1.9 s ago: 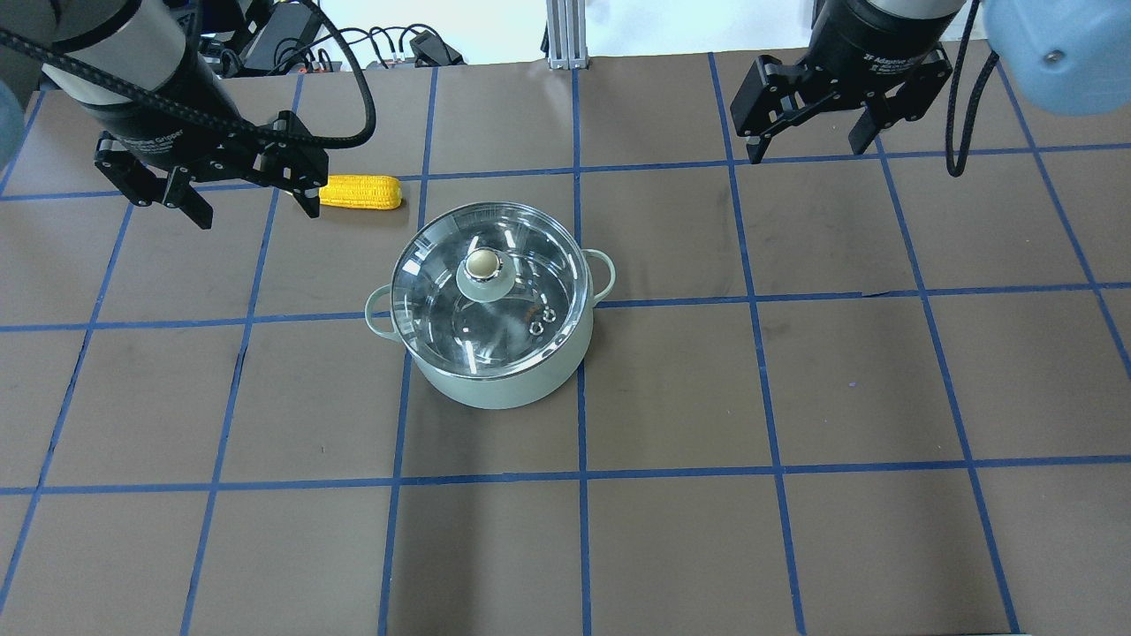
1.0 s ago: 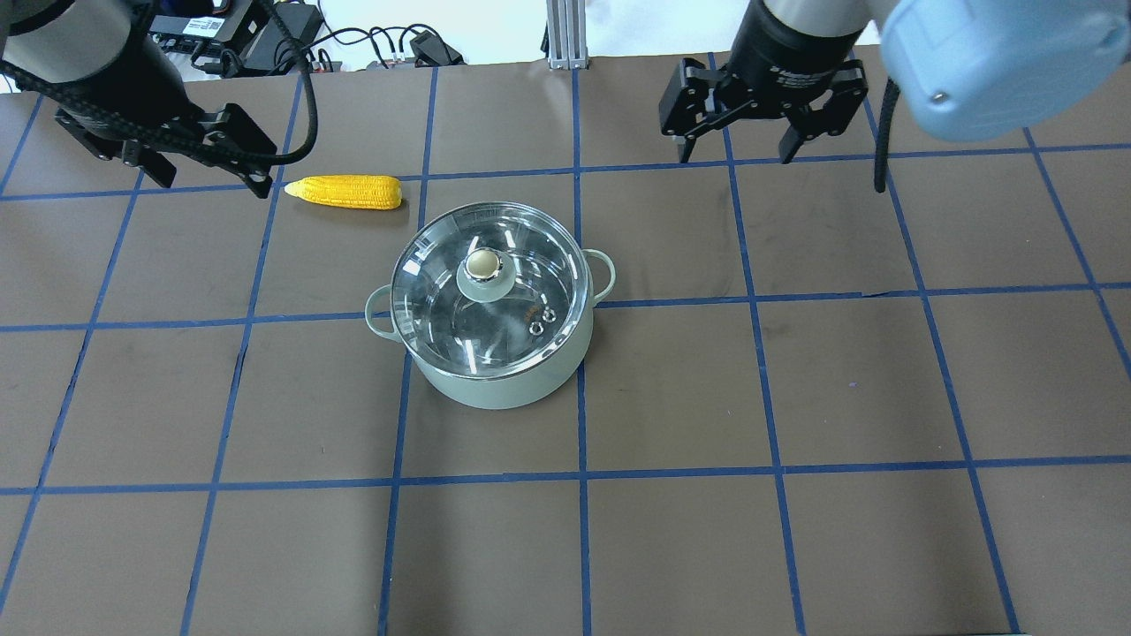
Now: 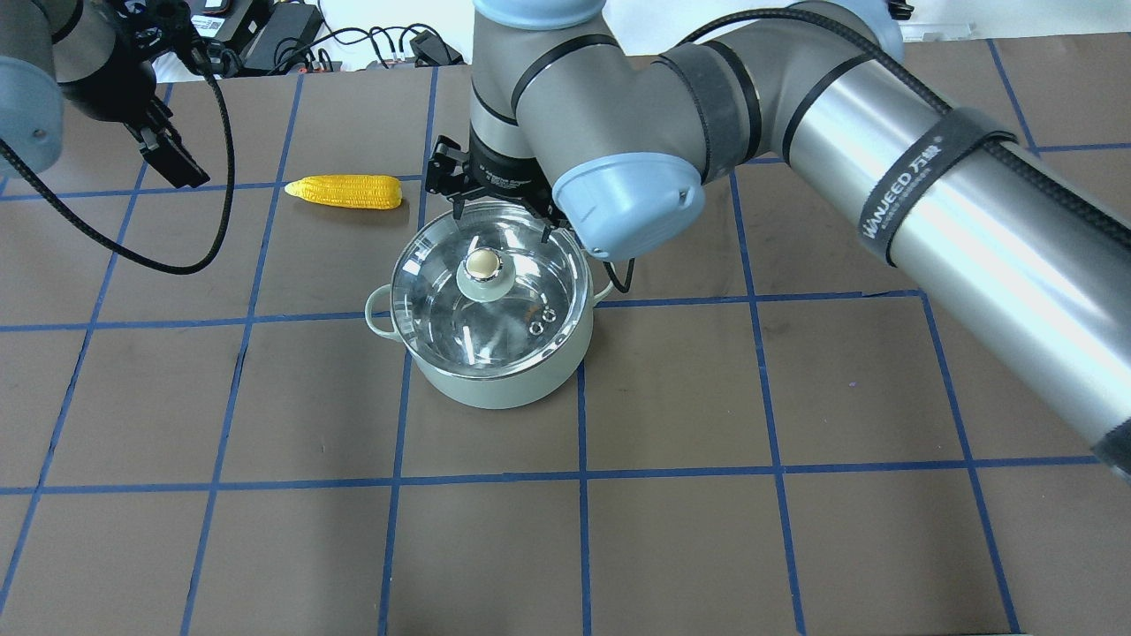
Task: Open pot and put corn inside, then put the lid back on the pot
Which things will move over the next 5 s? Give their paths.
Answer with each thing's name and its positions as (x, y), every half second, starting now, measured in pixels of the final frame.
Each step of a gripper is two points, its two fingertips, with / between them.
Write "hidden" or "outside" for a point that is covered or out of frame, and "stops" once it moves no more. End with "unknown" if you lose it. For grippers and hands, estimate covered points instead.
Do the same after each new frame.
yellow corn cob: (346, 191) (346, 191) (346, 191) (346, 191) (346, 191) (346, 190) (346, 190) (345, 181) (363, 171) (408, 169) (452, 203)
glass pot lid with knob: (489, 288) (489, 288) (489, 288) (488, 288) (487, 288) (499, 280) (534, 259) (625, 235) (737, 216) (787, 208) (815, 204)
robot's left gripper: (165, 123)/(200, 181) (220, 143)/(239, 198) (266, 158)/(275, 210) (297, 155)/(304, 206) (313, 155)/(319, 205) (319, 163)/(324, 212) (324, 172)/(328, 214) (324, 178)/(325, 200) (307, 150)/(307, 173) (336, 149)/(337, 171) (424, 199)/(427, 220)
robot's right gripper: (463, 210)/(542, 233) (436, 239)/(511, 262) (443, 240)/(510, 264) (455, 249)/(514, 270) (464, 262)/(506, 276) (464, 260)/(502, 273) (480, 239)/(519, 253) (591, 197)/(635, 210) (742, 174)/(793, 178) (784, 166)/(836, 169) (792, 167)/(844, 170)

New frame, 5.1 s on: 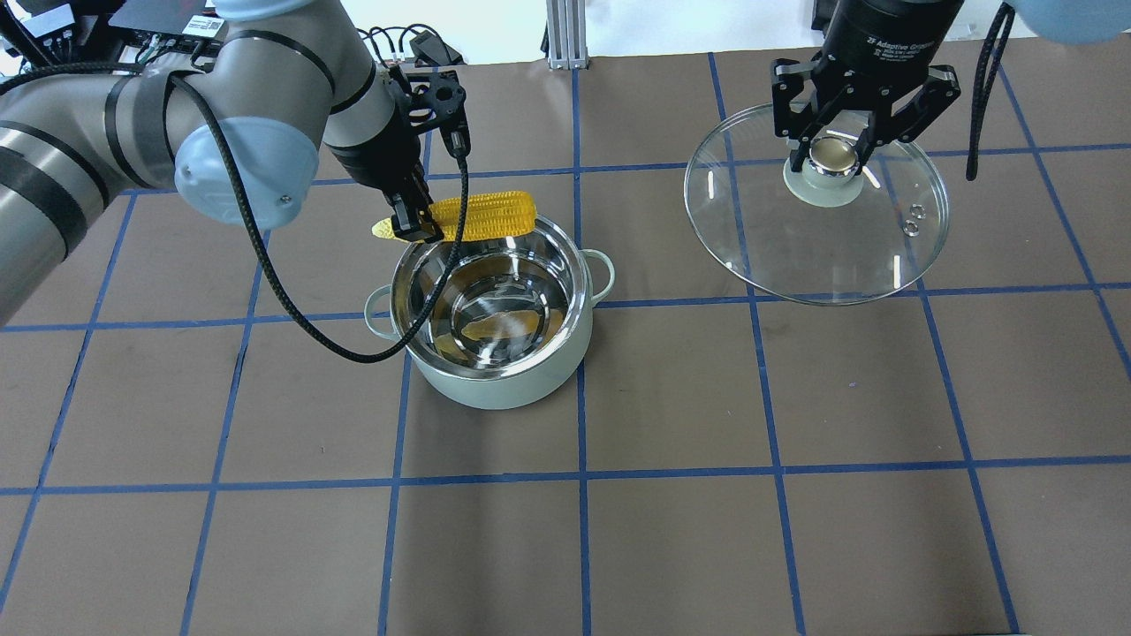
yellow corn cob: (461, 217) (470, 242) (484, 252) (493, 274) (499, 303) (500, 323) stops
glass pot lid with knob: (816, 203) (816, 203) (816, 203) (815, 203) (807, 203) (793, 203) (650, 220) (519, 240) (467, 256) (462, 268) (470, 279)
robot's left gripper: (429, 213)/(433, 233) (442, 245)/(447, 264) (455, 253)/(459, 272) (456, 243)/(463, 267) (448, 221)/(468, 274) (430, 209)/(451, 265) (360, 136)/(393, 197) (233, 107)/(299, 152) (164, 133)/(258, 138) (180, 148)/(273, 126) (189, 153)/(280, 128)
robot's right gripper: (793, 166)/(845, 169) (795, 166)/(847, 169) (794, 166)/(846, 169) (793, 166)/(845, 169) (794, 166)/(846, 169) (781, 166)/(832, 171) (666, 176)/(714, 189) (501, 202)/(543, 222) (453, 220)/(492, 241) (450, 234)/(487, 254) (459, 244)/(495, 262)

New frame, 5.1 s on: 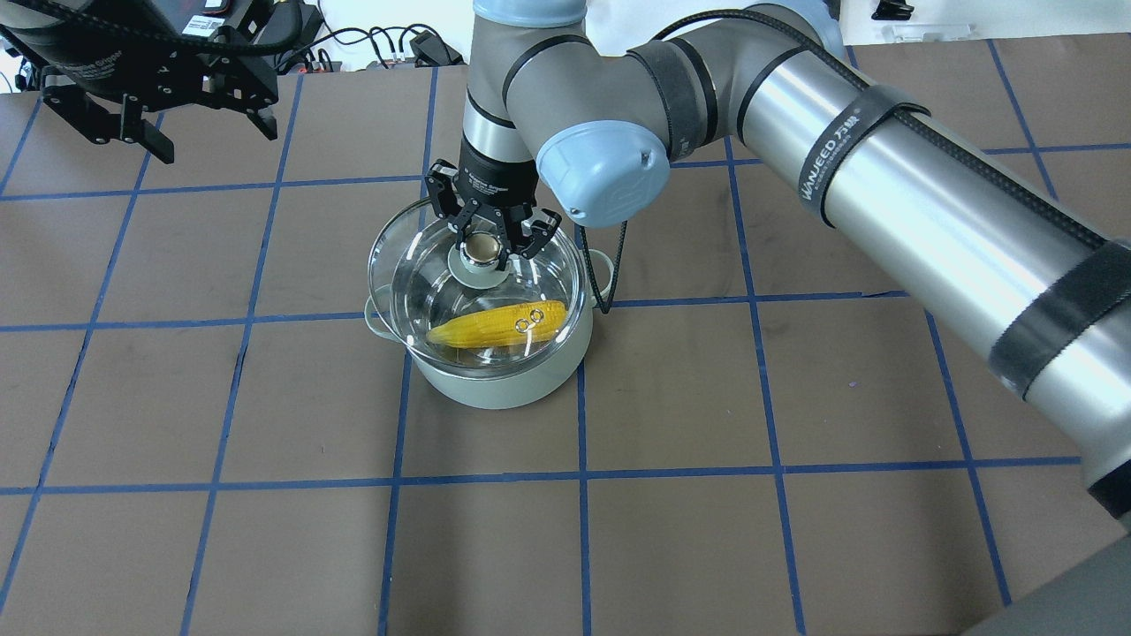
glass pot lid with knob: (472, 281) (479, 284) (483, 286) stops
robot's left gripper: (176, 155)/(270, 133) (155, 159)/(253, 142) (158, 161)/(256, 144) (162, 164)/(260, 147) (164, 166)/(261, 150) (180, 165)/(275, 147) (185, 167)/(279, 148) (185, 166)/(279, 147) (185, 166)/(279, 147) (185, 164)/(279, 144) (210, 156)/(300, 130)
robot's right gripper: (462, 246)/(498, 264) (467, 251)/(503, 268) (470, 252)/(506, 268) (470, 254)/(507, 271) (471, 263)/(507, 280) (475, 266)/(510, 283) (482, 260)/(518, 277) (477, 255)/(516, 274) (470, 215)/(537, 249) (617, 157)/(702, 177) (795, 141)/(891, 140)

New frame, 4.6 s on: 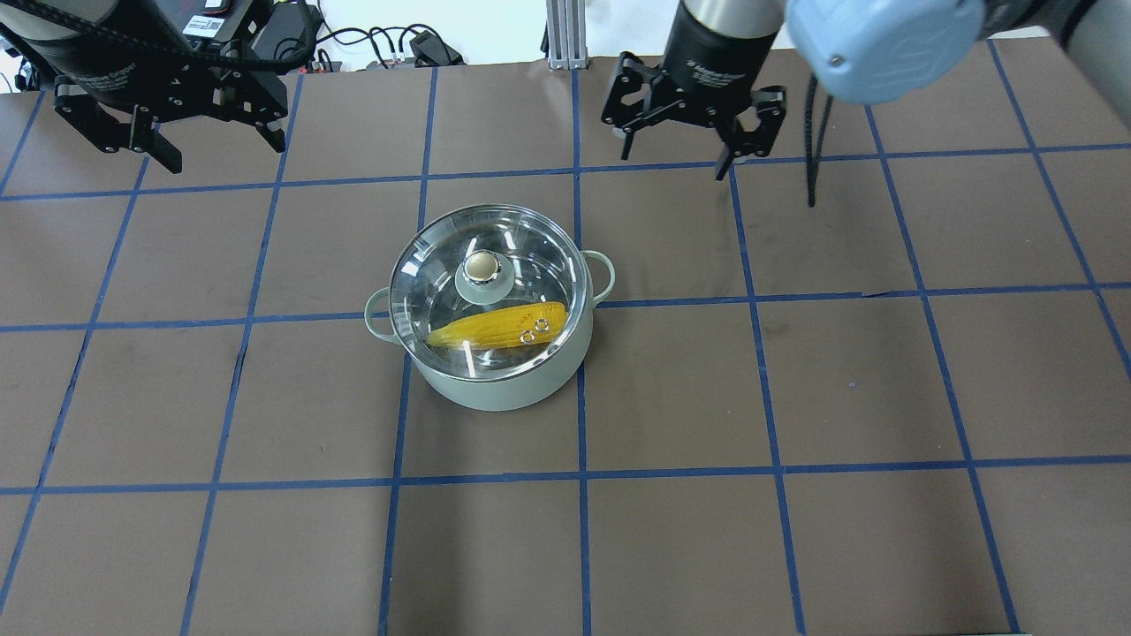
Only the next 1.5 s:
robot's right gripper: (672, 151)/(761, 164) (806, 143)/(902, 141) (783, 152)/(881, 148) (759, 155)/(857, 149)

